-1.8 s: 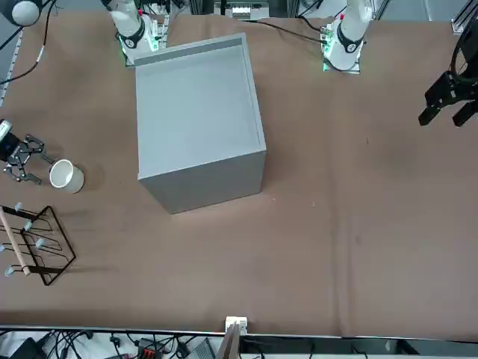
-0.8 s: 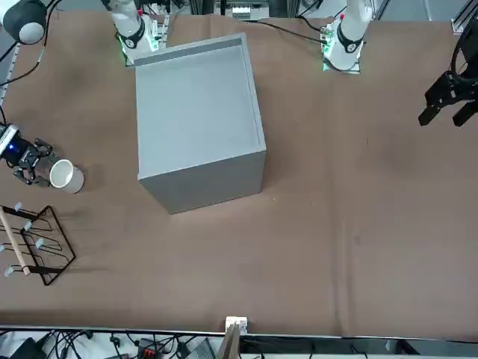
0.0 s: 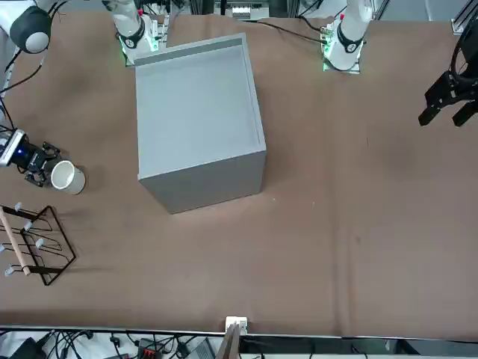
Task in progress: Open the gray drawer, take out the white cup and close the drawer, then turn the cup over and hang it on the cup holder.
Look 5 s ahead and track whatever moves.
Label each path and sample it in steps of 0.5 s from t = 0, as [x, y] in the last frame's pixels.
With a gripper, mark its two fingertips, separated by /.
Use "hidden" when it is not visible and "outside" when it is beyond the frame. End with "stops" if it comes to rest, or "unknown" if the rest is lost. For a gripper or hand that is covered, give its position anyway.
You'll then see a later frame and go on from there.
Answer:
white cup: [68, 178] [64, 178] [60, 177] [48, 172] [27, 161] [10, 160] [7, 171] [10, 178] hidden hidden [1, 190]
left gripper: [66, 166]/[53, 185] [59, 166]/[49, 184] [53, 167]/[44, 182] [49, 167]/[42, 182] outside outside outside [7, 172]/[3, 187] [7, 174]/[3, 188] [3, 180]/[11, 193] [1, 182]/[10, 194]

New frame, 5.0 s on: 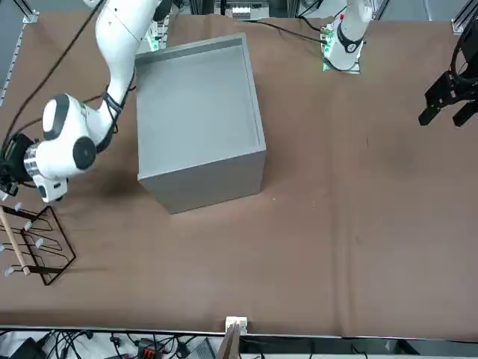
white cup: [1, 190] [3, 187] [4, 184] [7, 187] [7, 196] [2, 206] [0, 209] [1, 215] [5, 216] [8, 217] [9, 211]
left gripper: [1, 182]/[10, 194] [1, 178]/[11, 188] [1, 173]/[12, 182] [2, 174]/[14, 182] [2, 181]/[14, 189] [0, 191]/[10, 200] [0, 195]/[6, 203] [0, 200]/[8, 208] [0, 202]/[10, 209] [1, 203]/[13, 210] [2, 196]/[10, 205]

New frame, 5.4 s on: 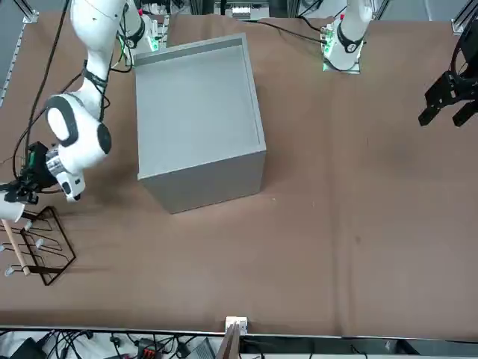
white cup: [9, 207] [6, 210] [10, 215] [12, 217] [13, 222] [17, 226] [27, 227] [38, 227] stops
left gripper: [2, 191]/[7, 200] [0, 193]/[3, 203] [2, 199]/[7, 210] [4, 203]/[11, 214] [7, 209]/[15, 218] [12, 215]/[20, 224] [18, 222]/[30, 229] [25, 230]/[40, 234] [16, 223]/[56, 233] [9, 200]/[42, 171] [1, 146]/[37, 154]

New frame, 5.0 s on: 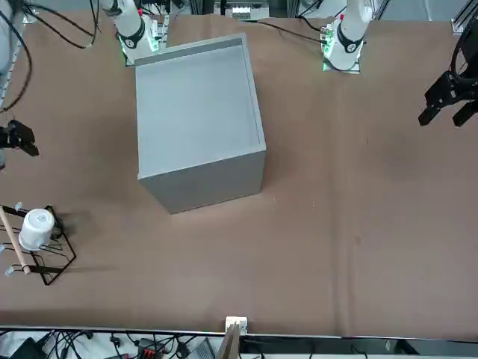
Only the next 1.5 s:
left gripper: [1, 146]/[37, 154] [4, 140]/[39, 144] [7, 134]/[40, 135] [10, 129]/[42, 125]

